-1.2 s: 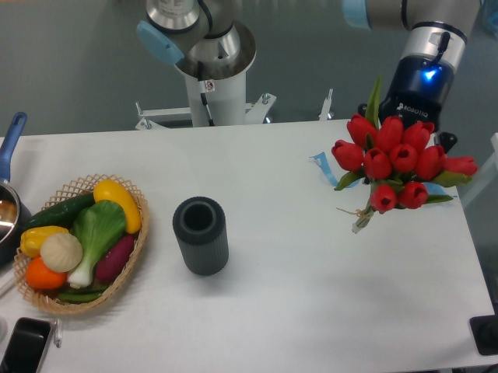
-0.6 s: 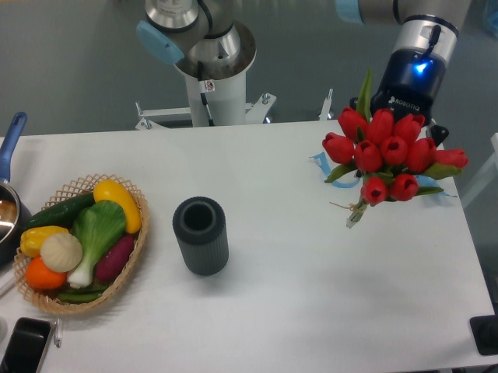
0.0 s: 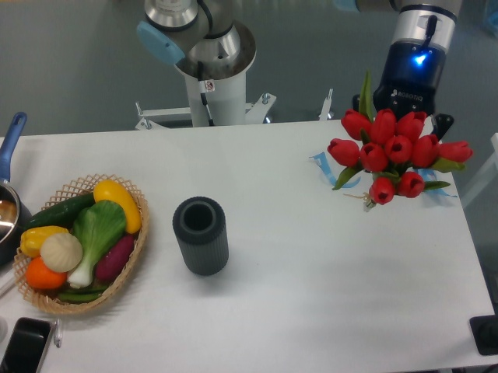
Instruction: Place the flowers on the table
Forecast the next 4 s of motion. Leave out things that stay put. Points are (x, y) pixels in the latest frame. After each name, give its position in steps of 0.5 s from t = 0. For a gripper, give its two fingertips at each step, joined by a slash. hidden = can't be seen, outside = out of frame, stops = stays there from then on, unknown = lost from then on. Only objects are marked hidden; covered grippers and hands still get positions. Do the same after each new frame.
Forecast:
red tulip bouquet: (393, 155) (380, 180) (361, 223) (335, 264) (310, 299) (302, 307) stops
gripper: (398, 177)/(368, 170) (394, 192)/(364, 186) (379, 224)/(352, 219) (342, 261)/(326, 256) (328, 280)/(313, 273) (321, 290)/(304, 282) (356, 282)/(310, 264) (435, 225)/(376, 216) (436, 168)/(381, 156)

